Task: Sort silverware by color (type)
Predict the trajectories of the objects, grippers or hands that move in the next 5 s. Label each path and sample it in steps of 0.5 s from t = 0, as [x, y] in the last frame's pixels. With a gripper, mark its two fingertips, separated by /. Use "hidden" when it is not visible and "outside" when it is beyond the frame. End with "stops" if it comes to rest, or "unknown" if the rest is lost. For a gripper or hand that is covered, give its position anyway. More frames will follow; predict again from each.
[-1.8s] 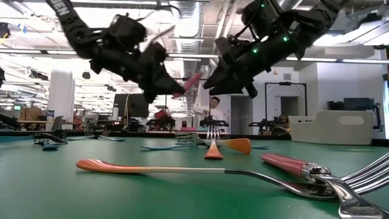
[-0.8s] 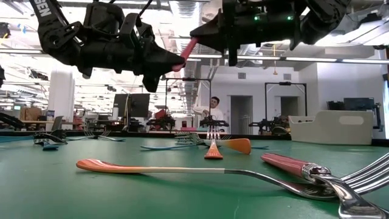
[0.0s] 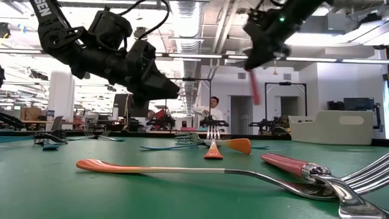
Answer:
pink-handled utensil: [253, 82] [300, 93] [328, 106] hidden hidden hidden hidden hidden hidden hidden hidden
blue-handled fork: [222, 144] [222, 144] [222, 144] [222, 144] [222, 144] [222, 144] [221, 144] [221, 143] [219, 127] [214, 100] [210, 72]
orange-handled fork: [213, 144] [213, 144] [213, 144] [213, 144] [213, 144] [213, 144] [215, 145] [219, 146] stops
robot's left gripper: [177, 96]/[178, 91] [177, 97]/[178, 92] [176, 100]/[177, 95] [176, 100]/[177, 95] [176, 99]/[177, 94] [174, 93]/[176, 88] [174, 93]/[176, 88] [174, 93]/[175, 88] [173, 95]/[175, 90] [180, 77]/[182, 71] [184, 63]/[188, 55]
robot's right gripper: [243, 69]/[245, 70] [289, 85]/[290, 84] [313, 99]/[317, 97] [280, 100]/[290, 99] [228, 108]/[236, 110] [223, 135]/[230, 135] [212, 138]/[219, 139] [219, 150]/[223, 150] [235, 137]/[236, 137] [210, 75]/[210, 75] [206, 71]/[207, 71]

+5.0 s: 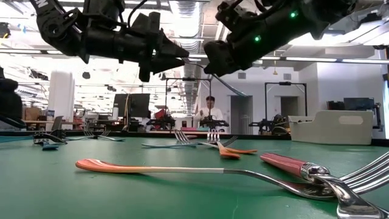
blue-handled fork: [210, 72] [200, 79] [155, 64] [56, 18] [154, 23] [240, 3] hidden hidden hidden hidden hidden
robot's left gripper: [184, 63]/[188, 55] [186, 60]/[186, 60] [156, 60]/[156, 60] [80, 4]/[80, 4] [147, 10]/[147, 10] outside outside outside outside outside [361, 59]/[361, 42]
robot's right gripper: [206, 71]/[207, 71] [205, 69]/[207, 68] [207, 73]/[210, 72] [208, 77]/[211, 76] [241, 61]/[243, 61] [303, 35]/[304, 38] [312, 48]/[314, 49] [315, 54]/[317, 55] [312, 56]/[314, 58] [305, 56]/[307, 57] [299, 61]/[301, 62]

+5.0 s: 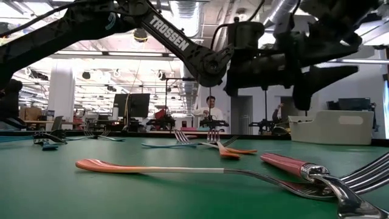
blue-handled fork: [104, 137] [104, 137] [104, 137] [104, 137] [104, 137] [105, 137] [105, 137] [109, 131] [113, 123] [110, 108] [107, 94]
blue-handled fork: [88, 137] [88, 137] [88, 137] [88, 137] [88, 137] [88, 137] [88, 137] [93, 137] [100, 137] stops
robot's left gripper: [361, 59]/[361, 42] [306, 79]/[307, 73] [227, 105]/[229, 104] [166, 104]/[169, 104] [111, 131]/[118, 131] [94, 131]/[106, 131] [96, 142]/[107, 143] [107, 140]/[108, 140] [125, 123]/[125, 123] [121, 104]/[121, 104] [112, 96]/[112, 96]
robot's right gripper: [299, 61]/[301, 62] [291, 67]/[294, 67] [276, 68]/[278, 68] [227, 85]/[229, 86] [224, 94]/[226, 95] [227, 99]/[229, 99] [228, 101]/[230, 101] [226, 99]/[228, 100] [223, 99]/[226, 99] [223, 98]/[225, 99] [218, 91]/[220, 91]

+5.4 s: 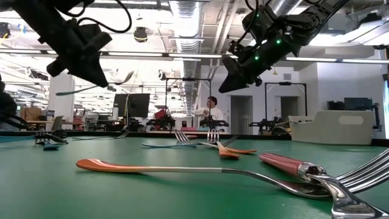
blue-handled fork: [96, 86] [127, 93] [151, 96] [165, 96] [170, 93] [170, 92] [172, 89] [175, 86] [178, 83] [185, 85] [221, 100]
robot's left gripper: [105, 86]/[106, 86] [139, 81]/[139, 81] [170, 96]/[170, 96] [174, 96]/[174, 96] [176, 90]/[176, 90] [175, 91]/[175, 91] [175, 88]/[175, 89] [183, 75]/[183, 75] [185, 74]/[185, 75] [185, 75]/[185, 75] [180, 75]/[184, 76]
robot's right gripper: [219, 91]/[221, 91] [209, 74]/[211, 76] [195, 60]/[198, 65] [189, 75]/[196, 85] [188, 64]/[193, 74] [184, 53]/[190, 64] [188, 68]/[197, 77] [188, 64]/[196, 73] [191, 67]/[192, 67] [191, 70]/[192, 70] [216, 79]/[216, 79]

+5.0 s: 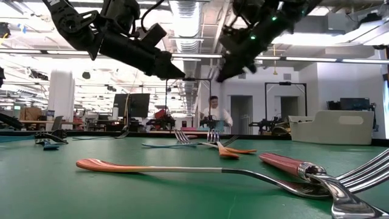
blue-handled fork: [221, 100] [293, 79] hidden hidden hidden hidden hidden hidden hidden hidden hidden
orange-handled fork: [221, 146] [221, 146] [221, 146] [221, 146] [221, 146] [221, 146] [221, 146] [221, 145] [193, 142] [208, 141] [208, 141]
robot's left gripper: [180, 75]/[184, 76] [186, 64]/[189, 65] [183, 66]/[186, 69] [185, 55]/[189, 56] [185, 54]/[188, 54] [180, 53]/[183, 53] [177, 69]/[179, 67] [164, 82]/[167, 83] [157, 88]/[161, 90] [158, 96]/[161, 96] [158, 112]/[161, 112]
robot's right gripper: [216, 79]/[216, 79] [269, 59]/[269, 59] [375, 27]/[375, 28] outside outside [367, 69]/[366, 71] [235, 89]/[236, 90] [213, 125]/[213, 128] [212, 135]/[212, 137] [218, 119]/[220, 120] [210, 120]/[211, 122]

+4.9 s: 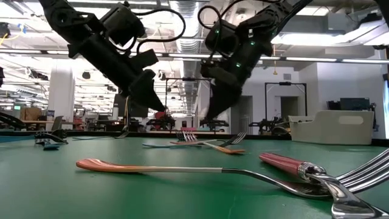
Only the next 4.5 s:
orange-handled fork: [208, 141] [208, 141] [212, 140] [195, 125] [181, 110] [181, 92] [179, 89] [78, 80] hidden hidden
orange-handled fork: [212, 145] [212, 145] [210, 145] [202, 143] [194, 141] stops
robot's left gripper: [160, 110]/[163, 110] [145, 103]/[147, 104] [146, 93]/[149, 93] [168, 87]/[171, 86] [171, 87]/[169, 89] [157, 98]/[154, 103] [155, 102]/[155, 102] [65, 86]/[65, 86] outside outside
robot's right gripper: [207, 118]/[209, 120] [209, 121]/[208, 121] [220, 151]/[218, 150] [208, 138]/[208, 137] [175, 106]/[176, 106] [166, 90]/[167, 90] [164, 89]/[166, 91] [170, 47]/[176, 52] [174, 60]/[179, 64] [171, 56]/[177, 61]

